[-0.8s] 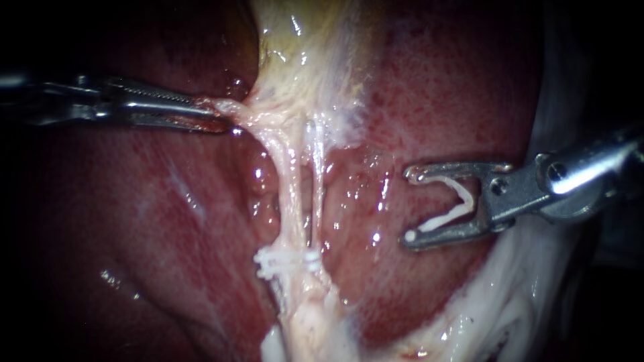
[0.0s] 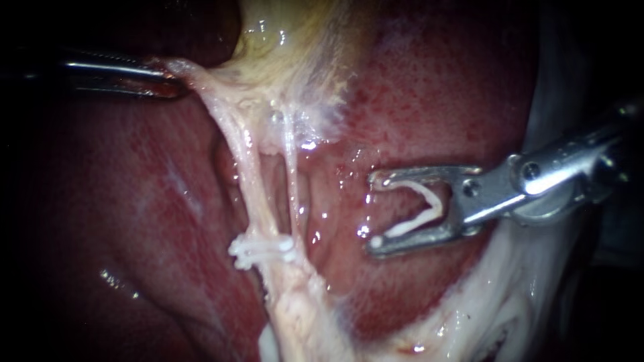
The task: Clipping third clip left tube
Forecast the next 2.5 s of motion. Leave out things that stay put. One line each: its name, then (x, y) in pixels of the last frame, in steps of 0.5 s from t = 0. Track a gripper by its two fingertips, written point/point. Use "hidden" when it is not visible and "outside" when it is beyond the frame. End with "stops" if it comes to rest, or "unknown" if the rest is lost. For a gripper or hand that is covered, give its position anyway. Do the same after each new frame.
white surgical clip: (411, 208) (345, 205) (305, 204) (273, 210) (253, 204) (242, 199)
right gripper: (370, 179)/(367, 248) (310, 178)/(301, 238) (274, 179)/(263, 232) (240, 191)/(230, 241) (216, 185)/(208, 235) (205, 188)/(200, 210)

